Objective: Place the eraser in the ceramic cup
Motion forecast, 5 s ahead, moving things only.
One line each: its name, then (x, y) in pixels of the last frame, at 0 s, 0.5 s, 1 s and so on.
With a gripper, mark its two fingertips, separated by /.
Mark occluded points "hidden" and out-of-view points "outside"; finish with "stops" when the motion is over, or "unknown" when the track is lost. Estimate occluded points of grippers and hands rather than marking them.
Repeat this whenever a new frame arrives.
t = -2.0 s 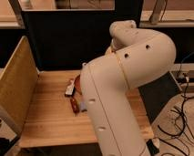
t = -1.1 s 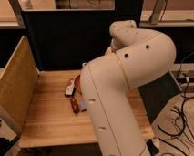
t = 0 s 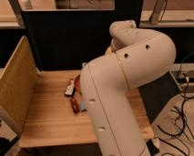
robot's right gripper: (108, 58)/(126, 54) (96, 62)/(112, 54) (86, 64)/(101, 53) (85, 62)/(102, 53) (84, 63)/(101, 54) (76, 73)/(91, 60) (64, 80)/(80, 68) (59, 79)/(76, 69) (65, 82)/(82, 71) (66, 85)/(85, 79) (65, 84)/(85, 80)

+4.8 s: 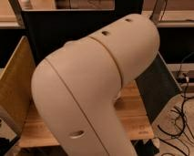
red-brown bowl: hidden hidden (88, 83) (88, 83) (88, 83) (88, 83) (88, 83) (91, 83) (95, 82) stops
small clear plastic bottle: hidden hidden (86, 75) (86, 75) (86, 75) (86, 75) (86, 75) (88, 75) (93, 74) stops
robot's right gripper: (66, 84)/(85, 80) (61, 91)/(80, 84) (52, 105)/(71, 95) (47, 102)/(65, 92) (46, 95)/(64, 87) (47, 95)/(65, 87) (53, 95)/(69, 88) (58, 91)/(74, 86) (64, 91)/(80, 86) (61, 91)/(78, 87) (59, 89)/(75, 84)

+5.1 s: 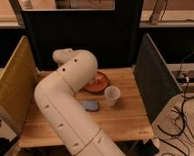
robot's right gripper: (59, 89)/(75, 84) (62, 86)/(79, 82) (64, 85)/(81, 83) (62, 87)/(78, 84) (61, 88)/(77, 84) (66, 86)/(82, 83) (72, 86)/(78, 85) (73, 78)/(74, 78) (76, 66)/(77, 66) (85, 57)/(86, 57) (90, 53)/(91, 53)

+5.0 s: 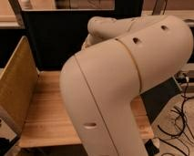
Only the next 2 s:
robot's right gripper: (90, 53)/(91, 53) (90, 52)/(92, 52) (103, 38)/(104, 38) (107, 40)/(108, 40) (108, 47)/(109, 46)

